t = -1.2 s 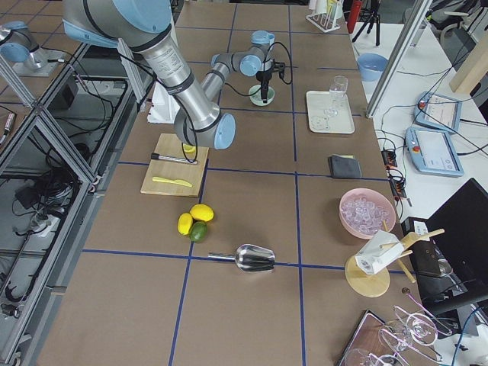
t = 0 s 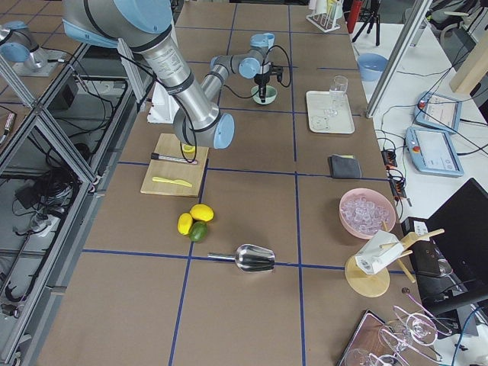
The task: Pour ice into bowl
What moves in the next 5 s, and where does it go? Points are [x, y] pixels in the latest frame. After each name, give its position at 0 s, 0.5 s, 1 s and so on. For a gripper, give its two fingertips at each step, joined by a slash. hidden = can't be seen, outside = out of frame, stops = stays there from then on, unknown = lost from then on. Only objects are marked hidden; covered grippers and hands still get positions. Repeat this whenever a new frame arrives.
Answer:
small pale green bowl: [264, 95] [269, 89] [271, 104] [269, 141] [267, 178] [265, 183] [264, 185] hidden hidden [264, 185] [264, 185]
robot's right gripper: [263, 102]/[263, 102] [268, 94]/[268, 95] [275, 117]/[276, 118] [273, 163]/[273, 164] [269, 192]/[270, 193] [268, 199]/[268, 201] [269, 191]/[272, 204] [279, 207]/[286, 228] [275, 240]/[281, 264] [258, 242]/[258, 269] [259, 240]/[258, 268]

